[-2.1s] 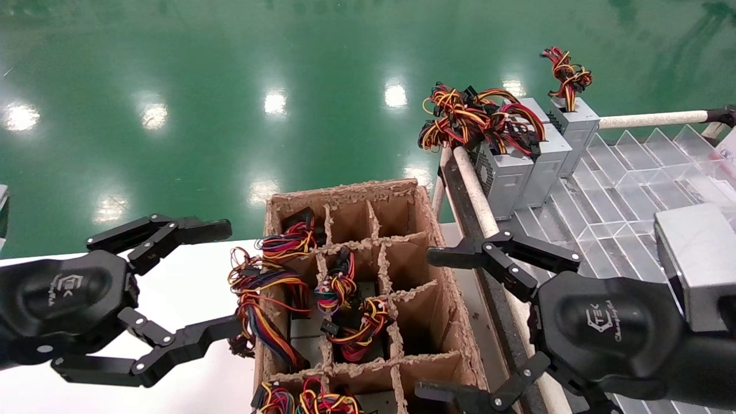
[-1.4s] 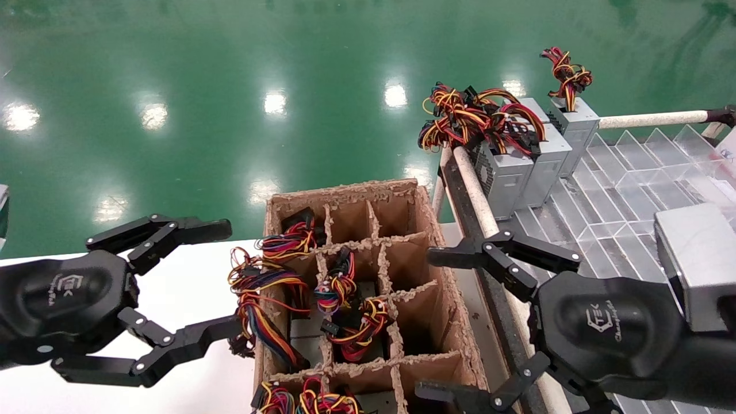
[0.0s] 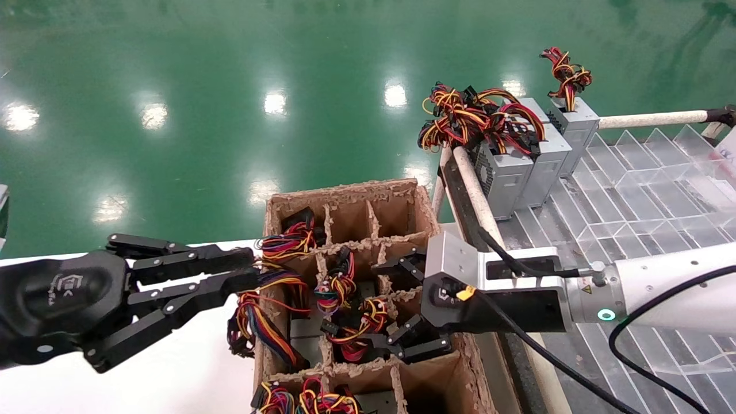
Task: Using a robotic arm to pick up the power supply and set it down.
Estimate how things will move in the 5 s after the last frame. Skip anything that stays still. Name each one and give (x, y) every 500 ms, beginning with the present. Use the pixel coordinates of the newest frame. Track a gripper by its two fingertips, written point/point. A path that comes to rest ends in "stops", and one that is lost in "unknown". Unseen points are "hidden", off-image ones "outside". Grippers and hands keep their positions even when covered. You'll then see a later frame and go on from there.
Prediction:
grey power supply with coloured cables: (361, 343) (361, 343) (361, 343) (361, 343) (362, 334) (368, 304) (382, 238) (434, 188) (508, 169) (561, 186) (537, 194)
robot's right gripper: (371, 352)/(378, 294) (368, 346)/(374, 303) (367, 348)/(369, 329) (367, 339)/(367, 334) (359, 322)/(359, 318) (360, 257)/(359, 253) (379, 146)/(378, 141) (432, 63)/(432, 58) (541, 51)/(542, 47) (584, 106)/(585, 102) (555, 119)/(555, 115)

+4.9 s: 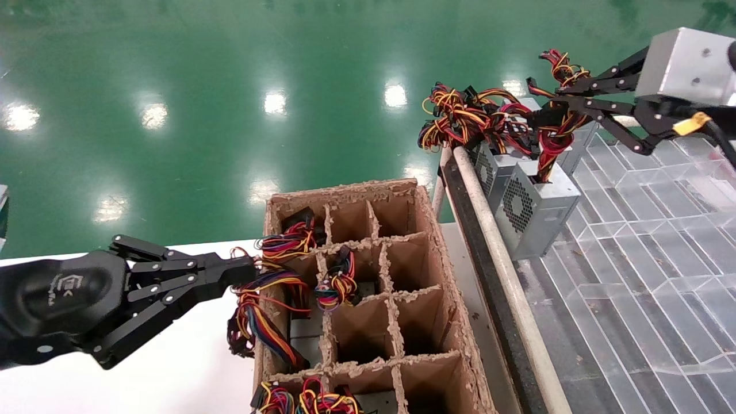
grey power supply with coloured cables: (541, 193) (524, 199) stops
robot's left gripper: (216, 283)/(215, 279) (216, 283)/(215, 279) (216, 283)/(215, 279) (216, 283)/(215, 279) (216, 283)/(215, 279) (215, 283)/(215, 279) (215, 283)/(215, 279) (216, 287)/(214, 275) (213, 306)/(207, 260) (204, 325)/(196, 249) (199, 332)/(191, 246)
robot's right gripper: (560, 118)/(561, 114) (528, 129)/(529, 126) (512, 140)/(512, 137) (503, 145)/(504, 141) (488, 144)/(492, 129) (464, 163)/(476, 121) (442, 237)/(456, 173) (428, 303)/(439, 226) (426, 373)/(431, 277) outside/(433, 306) outside/(433, 304)

